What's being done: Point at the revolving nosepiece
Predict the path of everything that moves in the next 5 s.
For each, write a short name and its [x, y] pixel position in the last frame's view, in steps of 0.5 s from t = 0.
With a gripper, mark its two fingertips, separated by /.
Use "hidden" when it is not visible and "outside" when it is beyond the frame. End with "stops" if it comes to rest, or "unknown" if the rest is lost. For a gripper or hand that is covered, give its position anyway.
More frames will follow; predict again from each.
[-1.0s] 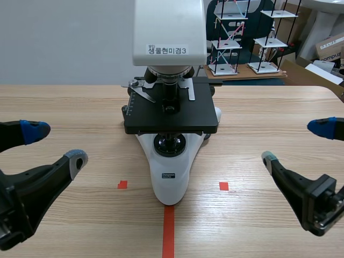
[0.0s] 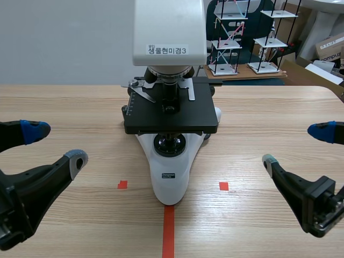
robot's right gripper: [276, 157]/[319, 129] [291, 147]/[309, 136] [297, 84]/[297, 84] [274, 81]/[274, 80] [254, 66]/[254, 66] [233, 65]/[233, 64] [225, 68]/[225, 68] stops

